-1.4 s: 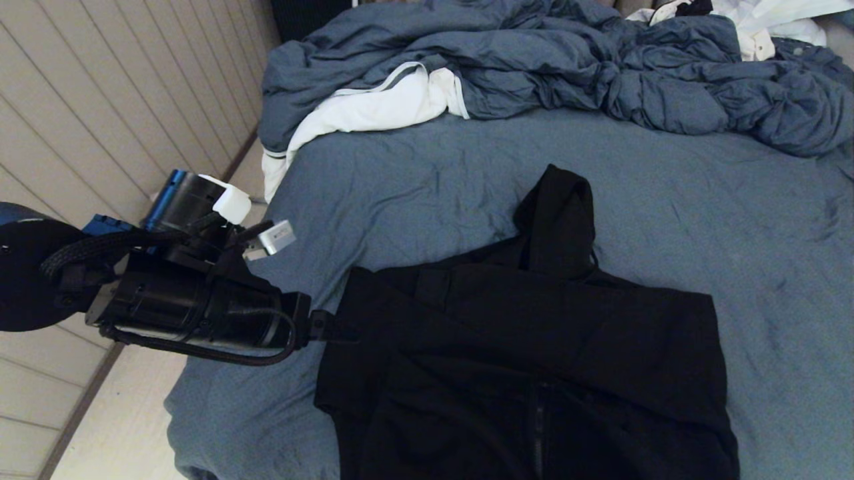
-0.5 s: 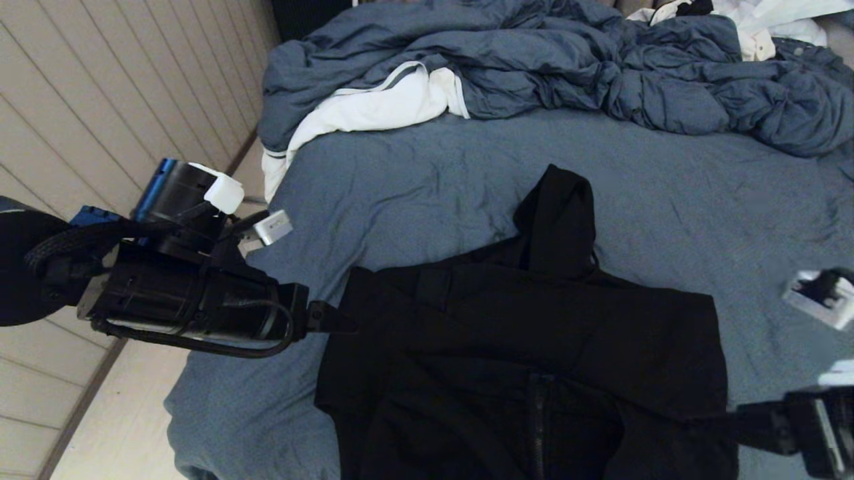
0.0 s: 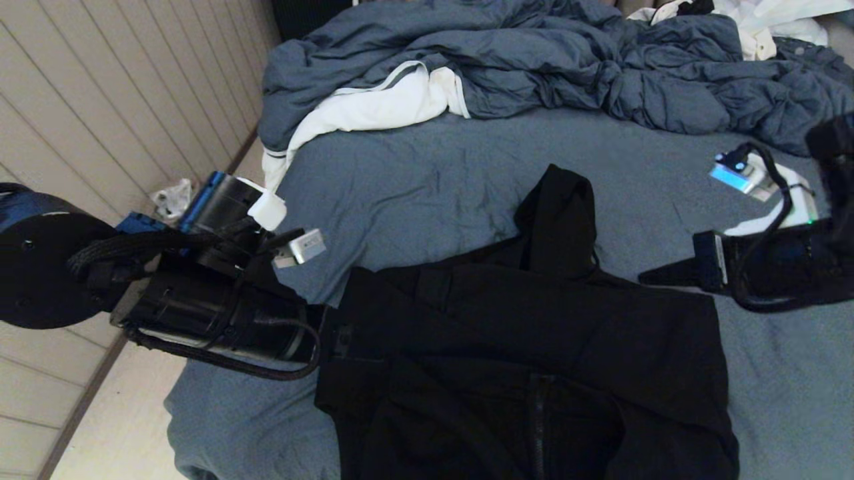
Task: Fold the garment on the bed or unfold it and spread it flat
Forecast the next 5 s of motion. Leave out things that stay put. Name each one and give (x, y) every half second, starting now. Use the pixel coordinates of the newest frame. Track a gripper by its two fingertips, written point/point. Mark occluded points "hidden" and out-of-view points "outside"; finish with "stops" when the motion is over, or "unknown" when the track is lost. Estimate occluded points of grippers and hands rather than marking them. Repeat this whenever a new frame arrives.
robot's left gripper: (316, 349)/(383, 356) (339, 368)/(411, 371) (354, 380)/(423, 385) (339, 380)/(410, 385) (322, 377)/(398, 381) (323, 381)/(405, 379) (332, 383)/(417, 382) (363, 393)/(441, 392) (384, 397)/(436, 397) (402, 408)/(406, 408) outside
robot's right gripper: (643, 288)/(644, 289) (608, 250)/(610, 250) (597, 250)/(599, 251) (592, 253)/(594, 254) (593, 252)/(595, 253) (594, 251)/(595, 252) stops

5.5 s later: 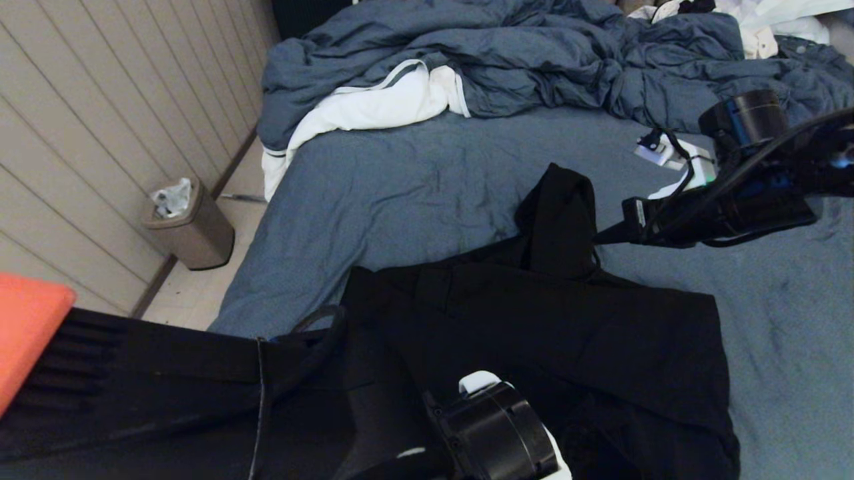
robot's left gripper: outside outside outside (385, 461)/outside (336, 348)/(405, 346) (297, 288)/(360, 278) (319, 261)/(350, 256) (338, 265)/(345, 264) (333, 267)/(370, 262) (335, 278)/(382, 273) (326, 286)/(378, 280)
robot's right gripper: (597, 246)/(598, 246) (596, 247)/(598, 247) (596, 247)/(598, 248) (595, 249)/(597, 249) (598, 246)/(599, 247) (615, 253)/(616, 253) (636, 248)/(637, 248) (649, 252)/(656, 253) (638, 260)/(670, 264) (647, 271)/(689, 275) (687, 301)/(736, 309)

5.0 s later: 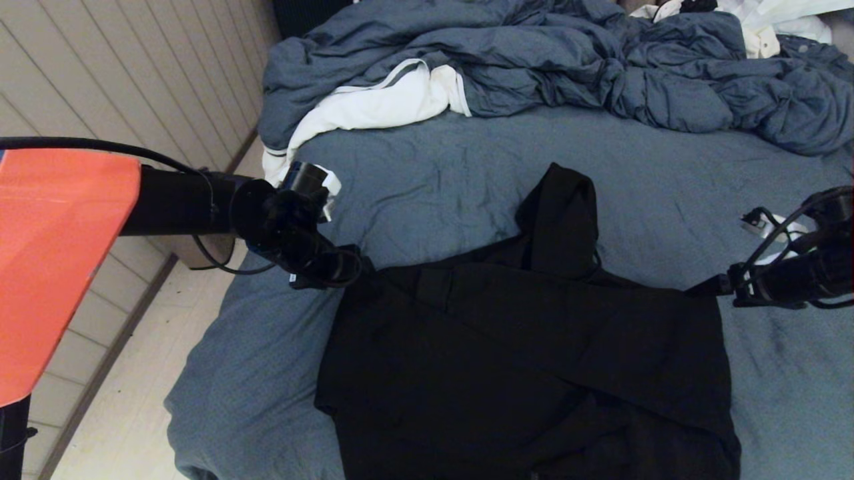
robot's left gripper: (326, 286)/(378, 280) (319, 282)/(371, 274) (323, 275)/(374, 265) (327, 277)/(376, 272) (331, 277)/(379, 271) (334, 270)/(382, 264) (344, 278)/(390, 273) (346, 276)/(391, 276) (349, 281)/(382, 282) (362, 284)/(363, 284) (350, 266)/(352, 266)
robot's right gripper: (687, 301)/(736, 309) (683, 305)/(732, 315) (674, 313)/(722, 323) (673, 316)/(719, 327) (665, 316)/(712, 326) (659, 312)/(705, 321) (659, 313)/(705, 323) (659, 314)/(705, 324) (662, 316)/(695, 322) (676, 319)/(679, 319) (670, 304)/(673, 305)

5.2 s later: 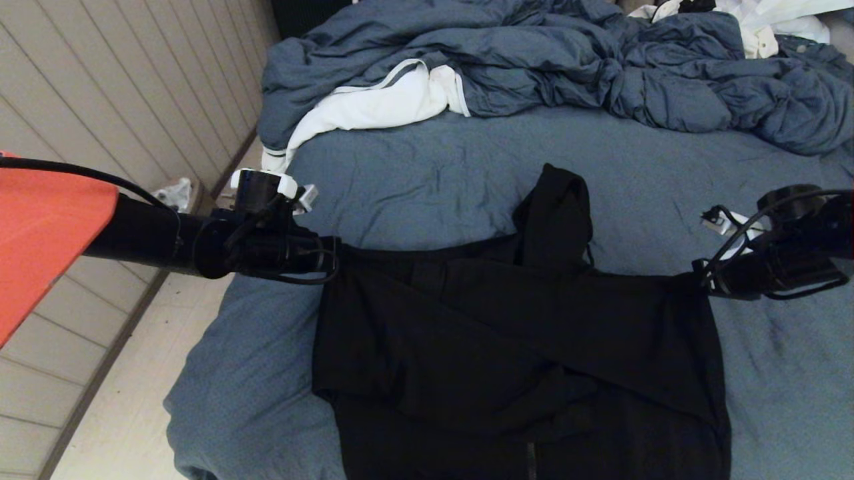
black zip hoodie: (524, 356) (513, 347) (501, 338) (492, 333) stops
robot's left gripper: (341, 255)/(343, 255) (331, 226)/(332, 226) (321, 200)/(322, 200) (311, 190)/(313, 190) (307, 192)/(309, 192) (301, 202)/(314, 200) (288, 202)/(322, 195) (281, 197)/(323, 188) (257, 180)/(302, 169) (264, 206)/(265, 206) (229, 251)/(231, 251)
robot's right gripper: (670, 294)/(673, 294) (659, 263)/(662, 264) (641, 230)/(644, 230) (631, 213)/(634, 214) (628, 217)/(630, 218) (622, 224)/(625, 224) (624, 226)/(627, 226) (617, 220)/(644, 223) (638, 198)/(674, 204) (636, 234)/(637, 234) (644, 262)/(645, 262)

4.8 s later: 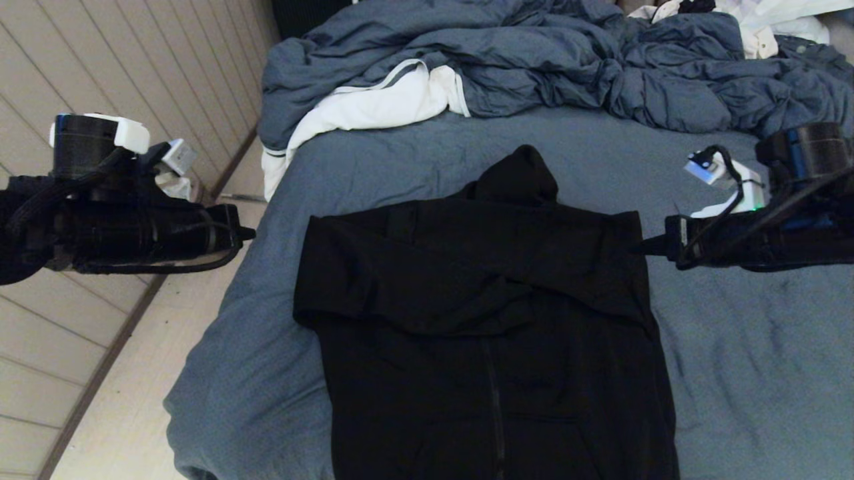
robot's left gripper: (250, 234)/(252, 234) (226, 284)/(227, 283) (245, 301)/(246, 301) (244, 301)/(245, 300) (243, 305)/(245, 305) (249, 314)/(250, 313) (255, 319)/(256, 318) (267, 326)/(268, 326) (271, 329)/(272, 329) stops
robot's right gripper: (628, 255)/(630, 256) (642, 281)/(643, 281) (550, 268)/(552, 267) (471, 270)/(473, 269) (425, 279)/(452, 263) (395, 289)/(436, 265) (402, 294)/(447, 268) (454, 283)/(503, 259) (483, 283)/(536, 263) (476, 302)/(529, 279) (476, 321)/(528, 298)

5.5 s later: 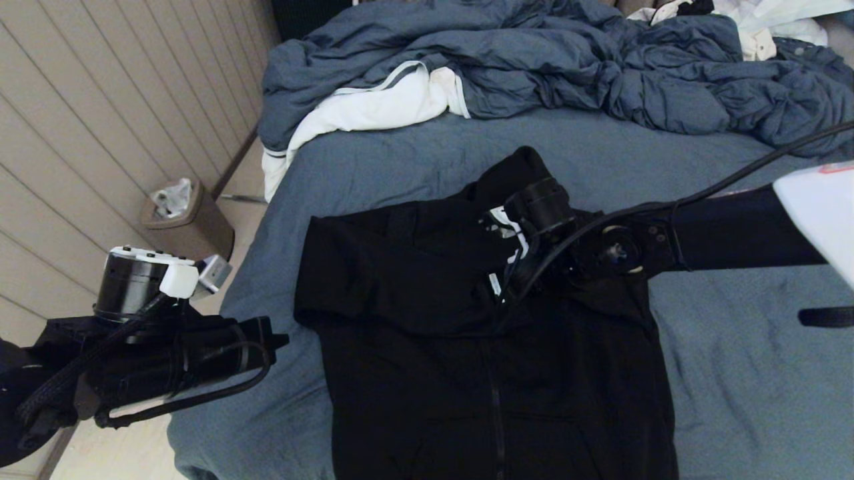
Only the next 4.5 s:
robot's left gripper: (285, 340)/(286, 340) (286, 340)/(287, 340) (334, 322)/(336, 322) (458, 343)/(459, 343) (514, 361)/(521, 364) (494, 330)/(540, 348) (475, 303)/(529, 327) (466, 294)/(515, 314) (481, 298)/(483, 299) (470, 280)/(472, 281)
robot's right gripper: (475, 300)/(529, 279) (459, 303)/(513, 283) (507, 278)/(537, 270) (599, 271)/(606, 271) (626, 296)/(672, 294) (635, 307)/(697, 303) (640, 312)/(709, 307) (636, 328)/(706, 321) stops

